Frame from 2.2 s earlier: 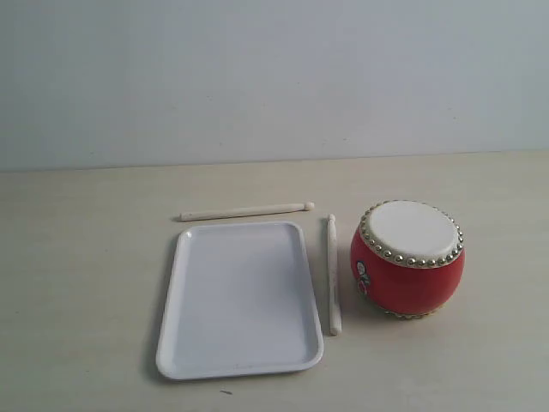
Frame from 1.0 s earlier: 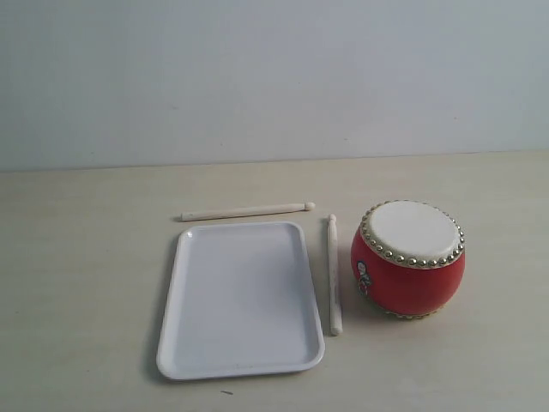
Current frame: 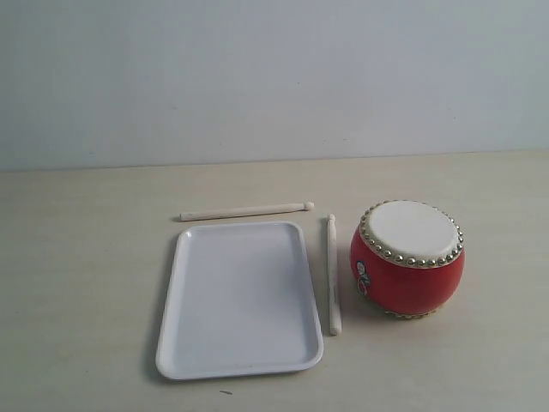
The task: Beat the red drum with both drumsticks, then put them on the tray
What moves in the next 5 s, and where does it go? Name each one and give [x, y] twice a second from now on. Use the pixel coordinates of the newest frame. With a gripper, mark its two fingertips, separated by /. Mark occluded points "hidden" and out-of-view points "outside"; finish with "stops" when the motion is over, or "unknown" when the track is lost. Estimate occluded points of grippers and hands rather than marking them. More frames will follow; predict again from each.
robot's left gripper: outside outside outside [83, 97]/[83, 98] [167, 155]/[167, 155] [181, 154]/[181, 154] [182, 152]/[182, 152] [182, 187]/[182, 187] [205, 192]/[205, 192] [217, 203]/[217, 203] [224, 177]/[224, 200]

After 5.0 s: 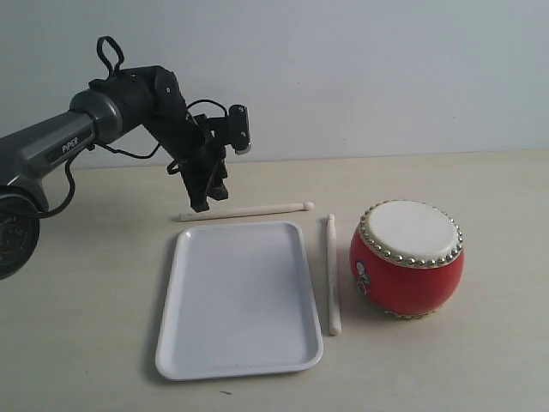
wooden drumstick: [247, 211] [247, 211] [247, 211] [247, 211] [247, 210] [247, 209] [248, 202] [249, 169] [229, 168] [209, 168] [198, 184]
robot's left gripper: [224, 177]/[224, 200] [222, 184]/[222, 208] [223, 185]/[224, 214] [221, 191]/[222, 220] [221, 194]/[222, 223] [220, 209]/[220, 218] [219, 206]/[219, 216] [220, 178]/[224, 185] [197, 166]/[202, 172] [184, 175]/[190, 180] [171, 203]/[177, 209]

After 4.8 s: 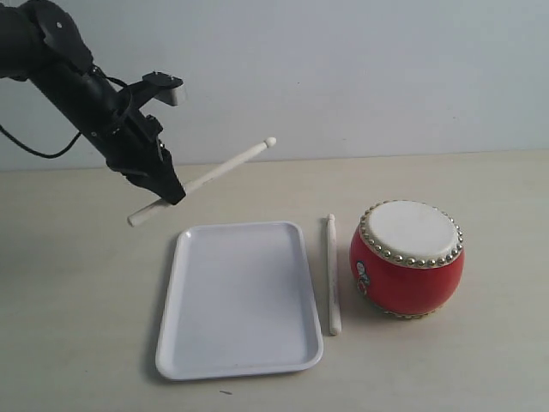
wooden drumstick: [202, 181] [206, 181] [224, 186] [234, 212] [232, 211] [236, 183] [238, 176] [238, 176] [238, 176] [234, 174] [226, 168]
robot's left gripper: [175, 197]/[180, 202] [176, 199]/[182, 205] [208, 208]/[214, 212] [222, 247]/[228, 251] [221, 259]/[225, 264] [226, 228]/[229, 233] [227, 228]/[230, 232] [227, 228]/[230, 232] [227, 228]/[230, 232] [226, 227]/[229, 232] [223, 223]/[234, 238]
robot's right gripper: outside outside outside outside [472, 168]/[472, 168] [304, 202]/[318, 203] [235, 196]/[257, 191] [196, 166]/[224, 163] [202, 168]/[230, 170] [210, 169]/[219, 170] [199, 157]/[207, 158]

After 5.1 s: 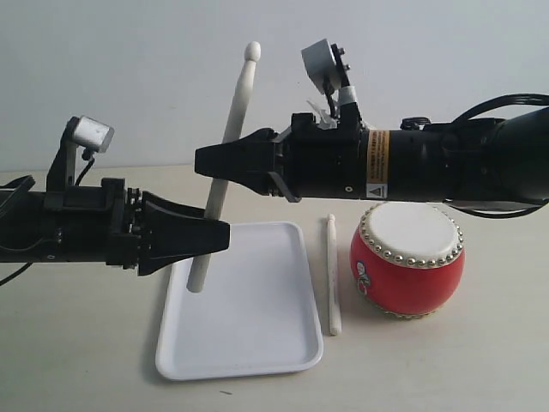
wooden drumstick: [224, 167] [220, 174] [215, 179] [215, 179] [215, 178] [212, 173] [189, 162] [166, 152] [147, 144] stops
robot's left gripper: [223, 224]/[234, 239] [227, 226]/[233, 236] [227, 228]/[233, 240] [239, 239]/[249, 253] [242, 242]/[245, 247] [242, 241]/[245, 246] [188, 212]/[192, 214] [180, 202]/[185, 204] [178, 197]/[183, 198] stops
robot's right gripper: [193, 161]/[201, 162] [189, 169]/[197, 169] [184, 173]/[192, 174] [184, 174]/[192, 174] [184, 175]/[191, 176] [172, 178]/[201, 181] [181, 153]/[214, 162] [307, 111]/[335, 102] [422, 102]/[454, 89] [321, 237]/[355, 230] [279, 272]/[312, 273]

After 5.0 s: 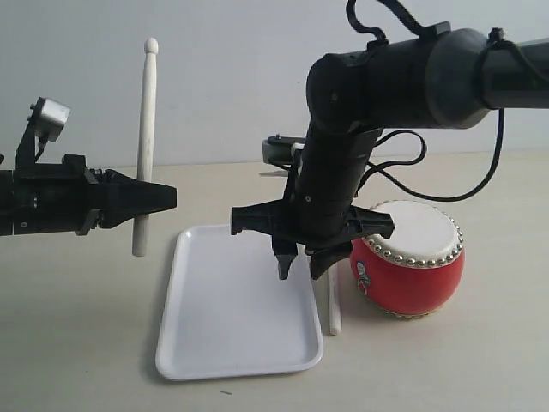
robot's right gripper: [279, 272]/[312, 273] [285, 287]/[320, 286] [299, 283]/[304, 282] [311, 303]/[330, 302] [317, 314]/[336, 314] [324, 311]/[343, 310] [326, 312]/[344, 311] [326, 310]/[344, 308] [324, 315]/[342, 314] [319, 314]/[348, 312] [328, 325]/[356, 322]

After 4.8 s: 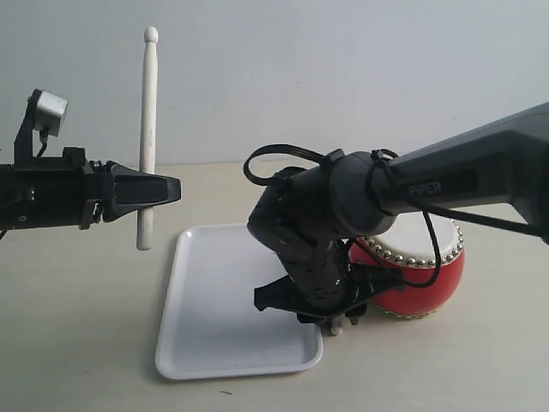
wooden drumstick: [335, 275] [338, 275] [335, 262] [332, 263] [342, 301] [336, 325] [334, 330] stops
robot's right gripper: [326, 322]/[355, 319] [336, 325]/[350, 323] [333, 309]/[347, 307] [328, 315]/[343, 312] [348, 364]/[364, 361] [339, 384]/[355, 381] [337, 386]/[354, 382] [332, 383]/[362, 374] [316, 357]/[345, 348] [322, 362]/[351, 354] [324, 370]/[353, 362]

